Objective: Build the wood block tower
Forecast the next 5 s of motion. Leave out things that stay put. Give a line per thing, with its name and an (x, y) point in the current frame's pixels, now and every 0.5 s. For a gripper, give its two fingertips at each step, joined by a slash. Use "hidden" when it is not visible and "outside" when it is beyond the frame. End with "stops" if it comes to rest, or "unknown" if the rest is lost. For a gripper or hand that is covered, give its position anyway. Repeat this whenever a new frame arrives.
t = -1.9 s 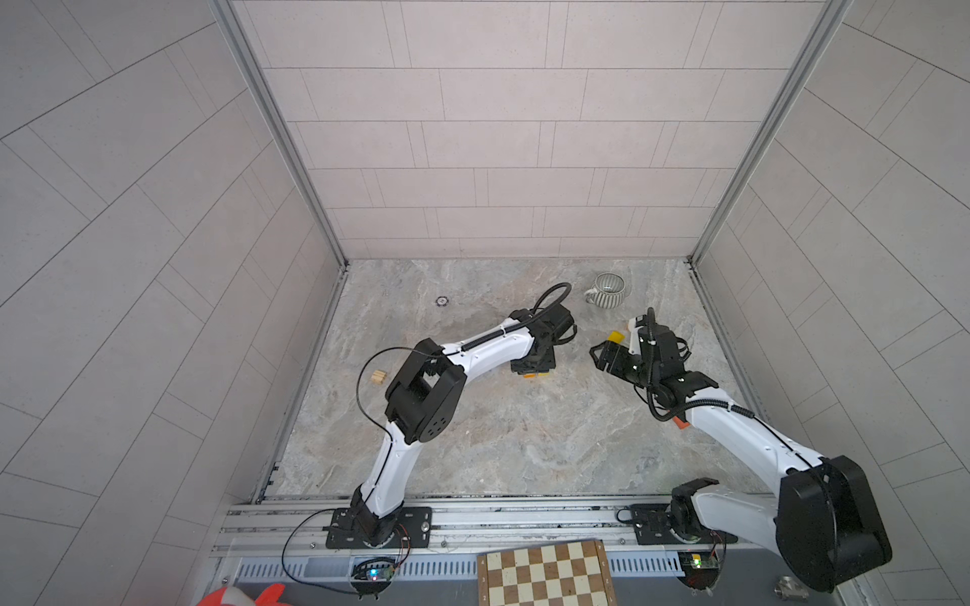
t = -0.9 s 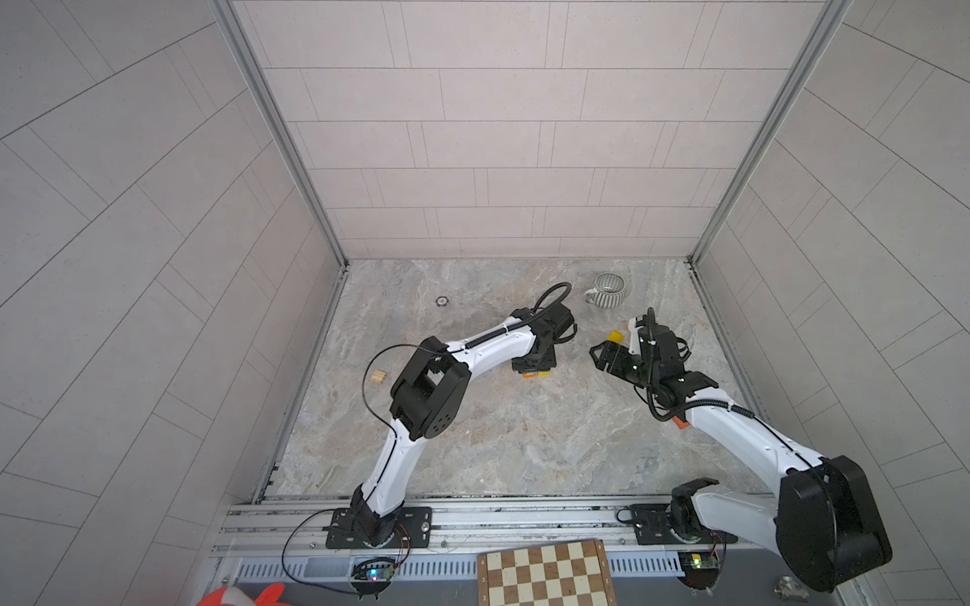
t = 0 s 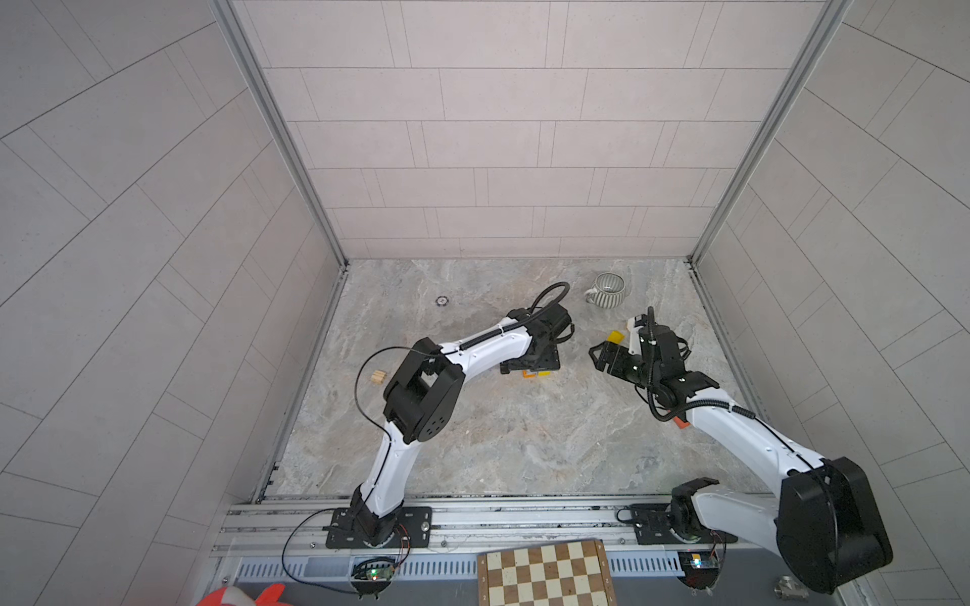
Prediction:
red rectangular block: (677, 415) (677, 415) (677, 415) (676, 413) (674, 411) (673, 409) (651, 404) (625, 394) (614, 389) stops
left gripper: (506, 370)/(555, 365) (508, 377)/(530, 386) (509, 384)/(510, 404) (505, 388)/(506, 410) (502, 392)/(502, 417) (493, 386)/(496, 411) stops
right gripper: (588, 350)/(597, 367) (622, 365)/(637, 379) (649, 379)/(671, 392) (654, 389)/(686, 408) (658, 398)/(700, 423) (664, 398)/(681, 405) (643, 395)/(660, 399) (616, 383)/(635, 387) (611, 350)/(629, 356) (621, 326)/(638, 333) (622, 322)/(641, 329)

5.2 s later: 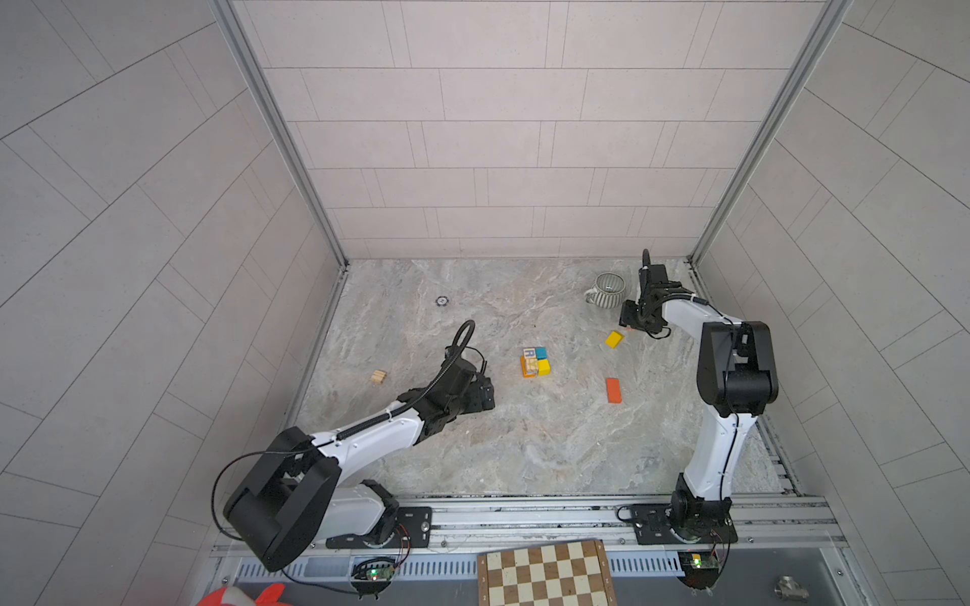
wooden cube with pink print: hidden hidden hidden hidden (632, 323) hidden (589, 376) (581, 391) (576, 400) hidden hidden
left gripper: (488, 383)/(491, 408) (488, 383)/(492, 408) (488, 383)/(493, 408) (488, 383)/(493, 408) (486, 383)/(491, 407) (477, 380)/(482, 406) (465, 381)/(469, 407) stops
right gripper: (620, 323)/(640, 329) (622, 324)/(637, 329) (623, 324)/(637, 328) (623, 322)/(637, 326) (623, 321)/(636, 325) (609, 334)/(623, 337) (581, 374)/(599, 373) (570, 387)/(598, 381) (565, 397)/(597, 388) (570, 400)/(598, 391) (569, 401)/(592, 393)

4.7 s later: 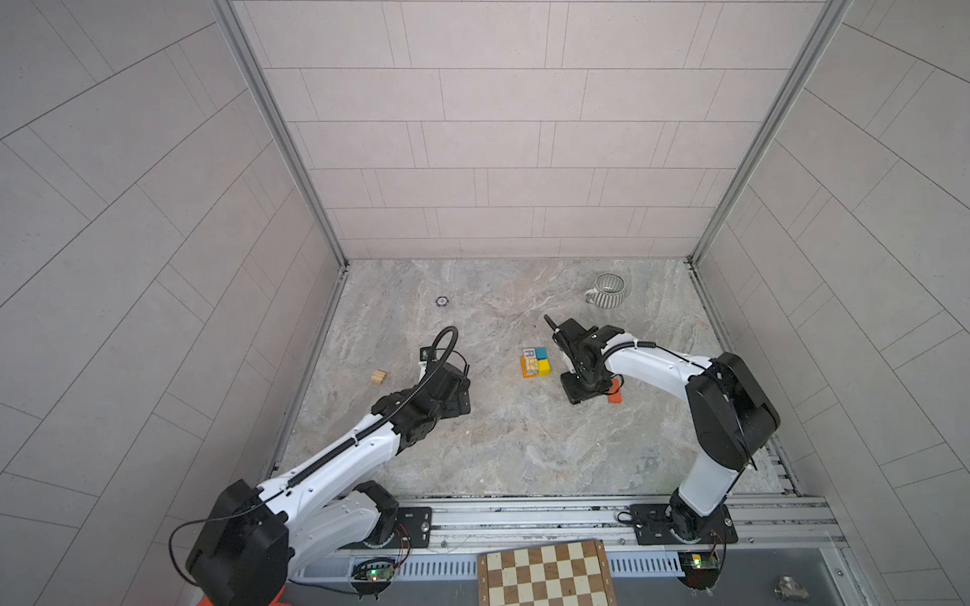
left gripper: (464, 385)/(467, 412) (465, 383)/(468, 411) (465, 383)/(468, 411) (466, 381)/(469, 408) (469, 376)/(473, 401) stops
right gripper: (571, 401)/(599, 392) (568, 400)/(587, 394) (568, 398)/(583, 394) (562, 384)/(576, 380) (553, 365)/(566, 362) (543, 355)/(557, 351) (539, 352)/(552, 350) stops

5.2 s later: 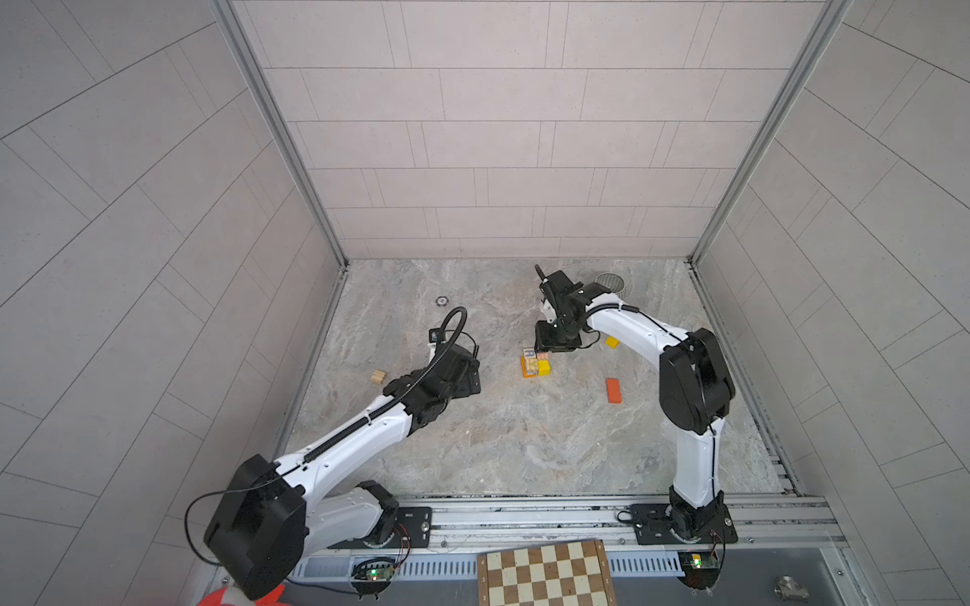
left gripper: (473, 368)/(477, 392) (440, 365)/(454, 375) (397, 368)/(421, 361) (361, 386)/(406, 356) (362, 386)/(402, 357) (364, 385)/(394, 360) (370, 381)/(387, 368) (393, 374)/(407, 366) (450, 355)/(463, 349) (498, 351)/(512, 347) (529, 361)/(543, 359)
right gripper: (537, 350)/(559, 350) (553, 360)/(573, 367) (568, 371)/(583, 387) (571, 371)/(585, 394) (570, 370)/(584, 392) (570, 369)/(584, 392) (571, 368)/(585, 391) (573, 371)/(586, 392) (574, 365)/(587, 386) (579, 361)/(590, 382) (587, 367)/(596, 385)

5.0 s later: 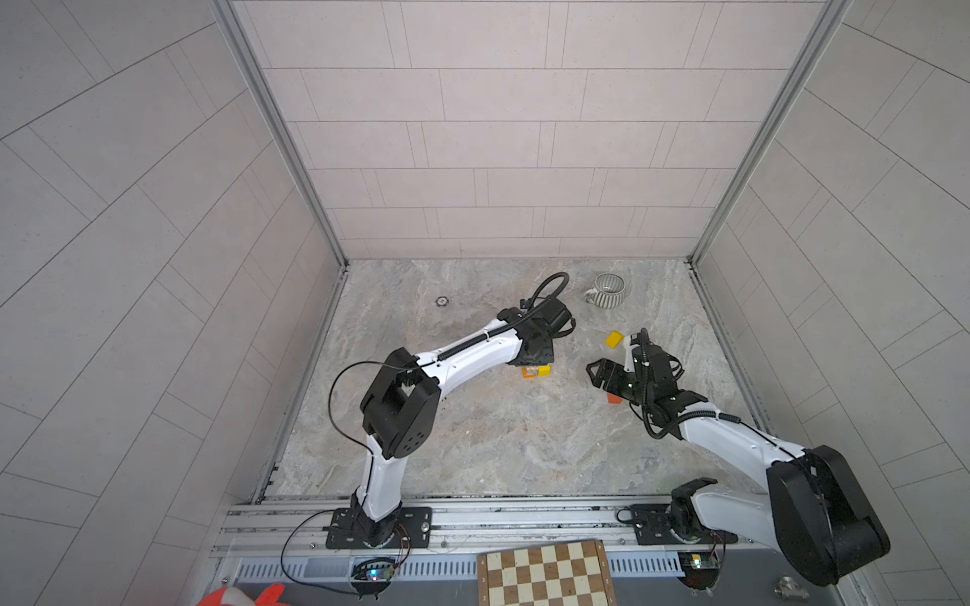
left gripper: (529, 361)/(543, 359) (535, 362)/(548, 360) (539, 363)/(552, 361) (540, 363)/(553, 362) (539, 362)/(553, 361) (538, 364)/(552, 362) (538, 364)/(552, 362) (538, 364)/(552, 362) (532, 364)/(557, 362) (528, 358)/(563, 356) (499, 352)/(526, 346)

